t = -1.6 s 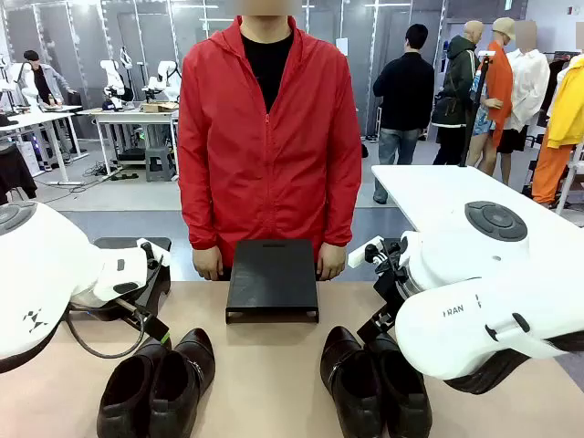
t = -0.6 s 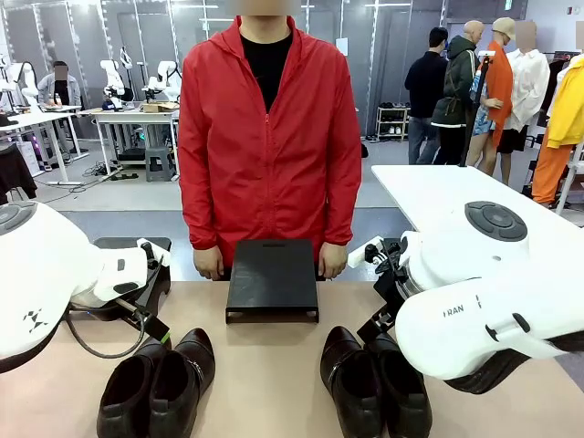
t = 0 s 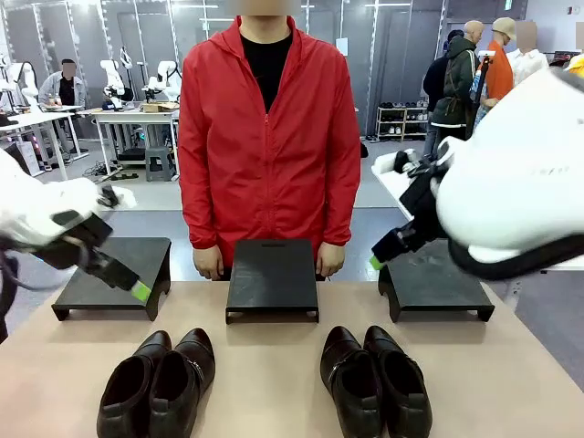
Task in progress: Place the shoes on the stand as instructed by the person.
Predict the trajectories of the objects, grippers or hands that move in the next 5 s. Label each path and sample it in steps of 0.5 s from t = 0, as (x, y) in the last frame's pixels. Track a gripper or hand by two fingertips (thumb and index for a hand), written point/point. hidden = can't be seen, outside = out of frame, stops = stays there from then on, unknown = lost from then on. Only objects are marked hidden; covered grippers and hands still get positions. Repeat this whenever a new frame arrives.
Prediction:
hand on the left: (223, 274)/(217, 279) (223, 273)/(218, 279) (224, 272)/(218, 278) (230, 268)/(224, 273) (234, 259)/(229, 264) (214, 207)/(208, 211) (169, 76)/(158, 73) (159, 128)/(147, 135) (150, 180)/(137, 196) (148, 210)/(132, 231) (157, 206)/(137, 224)
hand on the right: (318, 271)/(323, 276) (318, 271)/(323, 276) (318, 270)/(324, 276) (327, 271)/(332, 276) (341, 272)/(347, 277) (353, 273)/(358, 278) (341, 280)/(347, 286) (332, 277)/(337, 283) (322, 275)/(328, 280) (321, 274)/(326, 278) (331, 273)/(336, 278)
robot's left gripper: (146, 296)/(121, 283) (33, 269)/(48, 273) outside outside outside outside outside outside outside outside outside
robot's right gripper: (409, 250)/(374, 264) (452, 246)/(433, 235) (553, 284)/(555, 257) outside outside stops

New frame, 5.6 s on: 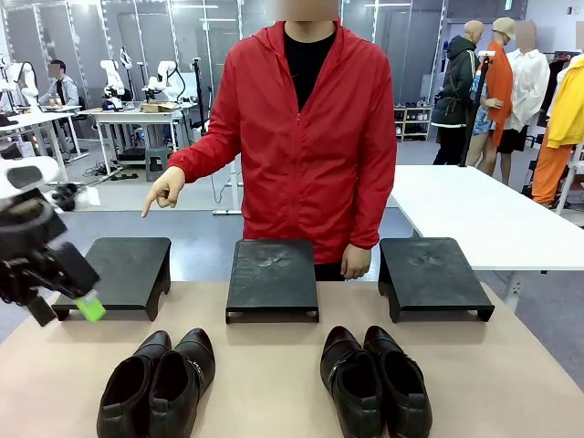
pair of black dress shoes: (155, 385) (155, 385) (155, 385) (155, 385) (155, 385) (155, 385) (152, 380) (125, 345) (94, 312) (86, 311) (74, 293)
hand on the left: (168, 202)/(143, 216) (169, 202)/(144, 216) (168, 201)/(142, 216) (168, 201)/(142, 215) (169, 201)/(143, 215) (171, 200)/(145, 215) (175, 200)/(148, 214) (180, 199)/(151, 213) (186, 198)/(158, 211) (192, 196)/(165, 209) (195, 195)/(168, 207)
robot's left gripper: (94, 317)/(51, 320) (138, 355)/(85, 357) (160, 363)/(109, 366) (170, 379)/(119, 382) (164, 398)/(136, 399) (164, 407)/(143, 408) (154, 404)/(149, 404) (124, 354)/(119, 354) (86, 320)/(81, 320) (84, 327)/(79, 328) (70, 309)/(66, 309)

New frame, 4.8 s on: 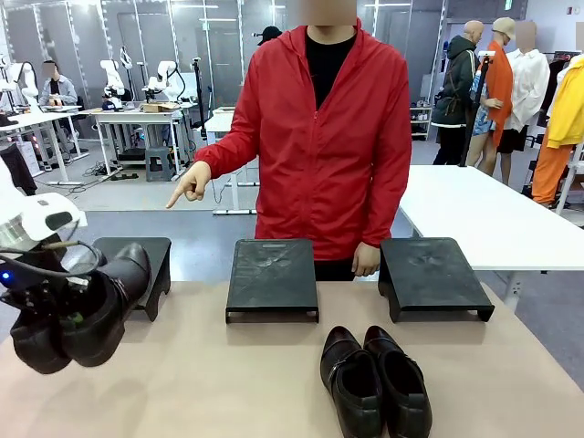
pair of black dress shoes: (80, 308) (81, 273) (103, 248) (117, 250) (117, 256) (121, 258) stops
hand on the left: (194, 195)/(167, 207) (194, 193)/(167, 204) (191, 188)/(163, 199) (187, 182)/(157, 190) (186, 183)/(157, 193) (188, 185)/(159, 196) (190, 186)/(163, 198) (206, 209)/(190, 217) (226, 238)/(220, 243) (236, 260)/(231, 265) (230, 271)/(225, 276)
hand on the right: (353, 270)/(358, 276) (352, 271)/(357, 276) (349, 272)/(354, 278) (345, 273)/(349, 278) (345, 273)/(350, 279) (347, 272)/(351, 278) (350, 273)/(354, 278) (353, 273)/(358, 278) (353, 273)/(357, 278) (344, 274)/(349, 279) (335, 274)/(339, 279)
robot's left gripper: (78, 326)/(73, 326) (70, 284)/(65, 285) (98, 260)/(94, 260) (110, 263)/(106, 262) (112, 267)/(109, 267) (116, 269)/(112, 269) (124, 268)/(104, 267) (125, 258)/(101, 257) (126, 258)/(90, 258) stops

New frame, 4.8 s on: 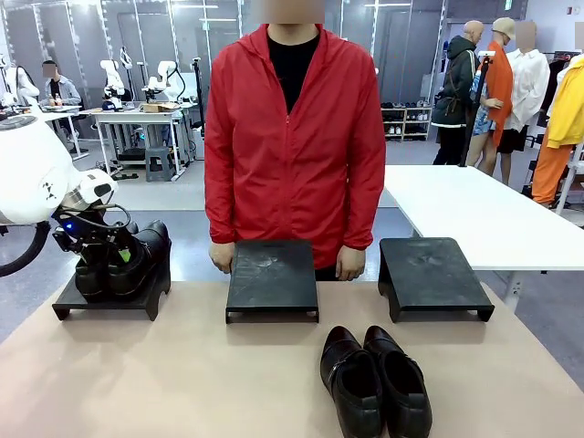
hand on the left: (232, 267)/(227, 273) (227, 276)/(221, 280) (228, 278)/(222, 283) (231, 279)/(225, 286) (235, 277)/(229, 283) (233, 278)/(227, 284) (228, 279)/(221, 287) (219, 278)/(212, 287) (211, 278)/(205, 287) (221, 279)/(216, 287) (232, 280)/(226, 287)
hand on the right: (337, 275)/(341, 279) (332, 273)/(337, 278) (334, 271)/(338, 276) (336, 269)/(340, 274) (340, 264)/(345, 269) (377, 168)/(391, 161) (383, 145)/(406, 144) (363, 187)/(387, 202) (358, 190)/(382, 208) (363, 190)/(386, 210) (368, 191)/(391, 211)
robot's left gripper: (126, 258)/(91, 259) (120, 249)/(84, 252) (38, 231)/(20, 253) outside outside outside stops
robot's right gripper: outside outside outside outside outside outside outside outside outside outside outside/(576, 287)

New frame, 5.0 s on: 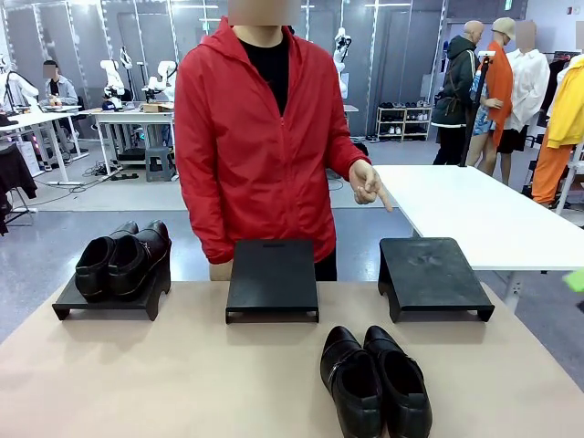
pair of black dress shoes: (376, 384) (376, 384) (376, 384) (376, 384) (376, 384) (376, 384) (377, 384) (391, 391) (376, 388) (374, 372) (376, 370)
hand on the left: (232, 280)/(226, 287) (236, 276)/(230, 282) (240, 272)/(235, 278) (239, 272)/(234, 278) (238, 272)/(233, 278) (238, 272)/(233, 278) (237, 271)/(232, 278) (237, 271)/(232, 277) (238, 271)/(233, 276) stops
robot's right gripper: outside/(576, 287) (498, 313)/(461, 299) (437, 337)/(387, 334) (415, 357)/(364, 360) (409, 370)/(360, 374) (392, 387)/(370, 390) (389, 389)/(383, 389) (401, 388)/(398, 388) (392, 383)/(390, 383) (385, 347)/(384, 347) (384, 362)/(382, 362)

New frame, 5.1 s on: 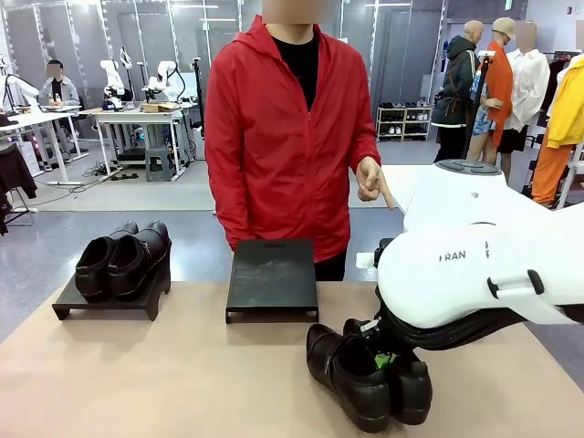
pair of black dress shoes: (370, 375) (372, 374) (411, 297) (431, 262) (435, 247) (430, 247) (424, 253) (431, 260) stops
hand on the right: (369, 187)/(392, 208) (368, 186)/(391, 208) (366, 185)/(391, 206) (365, 182)/(391, 202) (364, 181)/(391, 200) (366, 182)/(392, 201) (369, 183)/(394, 203) (369, 185)/(393, 205) (373, 187)/(397, 207) (378, 186)/(401, 207) (381, 185)/(402, 205)
robot's right gripper: (383, 363)/(381, 364) (383, 361)/(381, 361) (420, 291)/(418, 291) (443, 259)/(441, 258) (455, 229)/(453, 229) (437, 243)/(435, 243) (433, 247)/(431, 247) (440, 253)/(438, 253) (441, 256)/(439, 256) (450, 257)/(427, 257) (458, 243)/(428, 243)

